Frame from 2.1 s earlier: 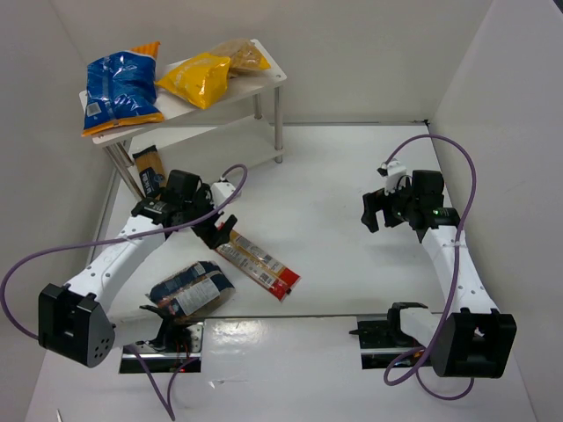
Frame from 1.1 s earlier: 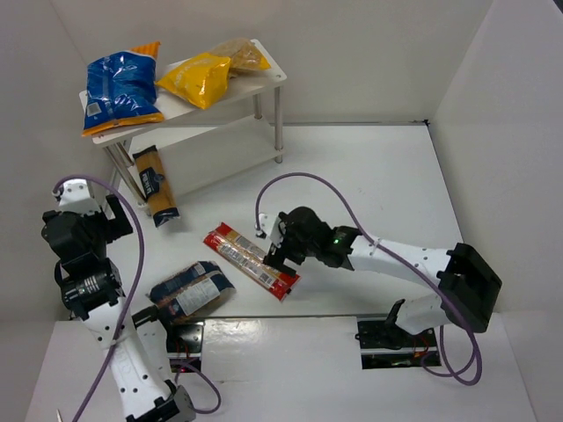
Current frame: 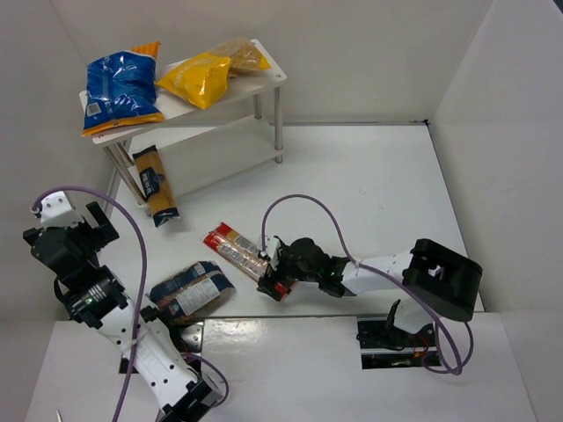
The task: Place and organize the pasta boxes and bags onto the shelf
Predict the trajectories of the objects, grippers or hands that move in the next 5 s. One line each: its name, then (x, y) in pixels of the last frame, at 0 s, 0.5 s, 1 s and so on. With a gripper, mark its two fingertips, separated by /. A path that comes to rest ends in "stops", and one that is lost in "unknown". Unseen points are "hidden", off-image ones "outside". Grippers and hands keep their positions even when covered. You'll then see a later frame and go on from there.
red spaghetti packet: (252, 261) (252, 261) (251, 261) (243, 260) (237, 259) (256, 239) (262, 205) (253, 185) (248, 158) (247, 148) (253, 152)
robot's right gripper: (257, 288)/(266, 260) (252, 277)/(265, 253) (238, 269)/(252, 246) (231, 264)/(242, 246) (232, 261)/(236, 253) (259, 242)/(264, 234) (252, 201)/(259, 193) (256, 181)/(262, 174) (241, 156)/(249, 149) (242, 142)/(250, 138) (243, 145)/(251, 141)

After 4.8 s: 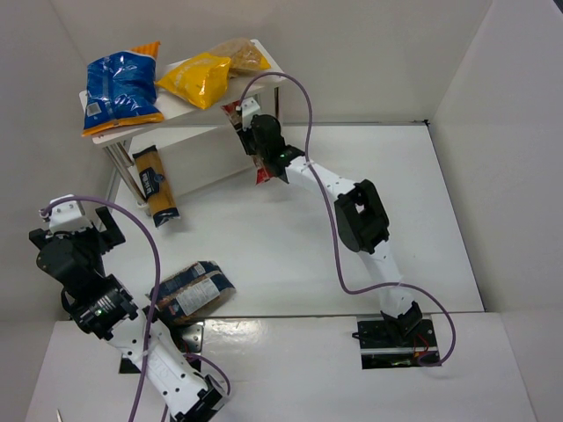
red spaghetti packet: (249, 142) (257, 161) (253, 159) (244, 152) (241, 144) (245, 131) (251, 140) stops
robot's left gripper: (65, 230)/(106, 216) (65, 230)/(106, 216) (65, 229)/(106, 216) (66, 229)/(107, 216) (66, 229)/(107, 216) (66, 229)/(107, 216) (67, 228)/(108, 216) (67, 228)/(108, 216) (69, 228)/(110, 216) (72, 228)/(113, 217) (79, 226)/(120, 218)
robot's right gripper: (242, 138)/(250, 134) (248, 164)/(254, 158) (244, 160)/(249, 153) (233, 149)/(237, 142) (235, 144)/(239, 138) (235, 129)/(239, 123) (231, 136)/(243, 120) (220, 154)/(233, 134) (207, 168)/(224, 144) (220, 205)/(235, 178) (316, 209)/(342, 192)

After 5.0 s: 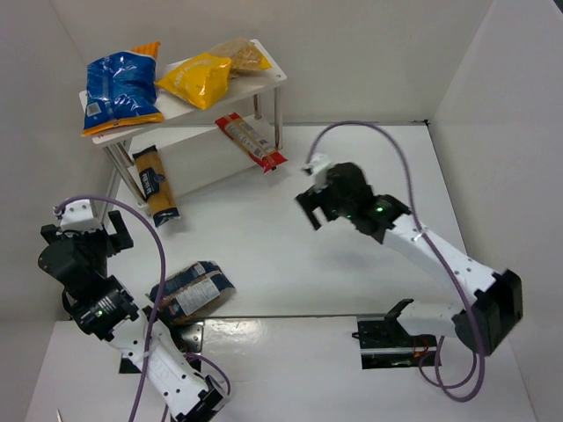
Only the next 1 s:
robot's left gripper: (78, 227)/(119, 218) (99, 220)/(136, 217) (108, 218)/(144, 217)
robot's right gripper: (306, 214)/(331, 194) (395, 195)/(430, 195) (406, 200)/(442, 202)

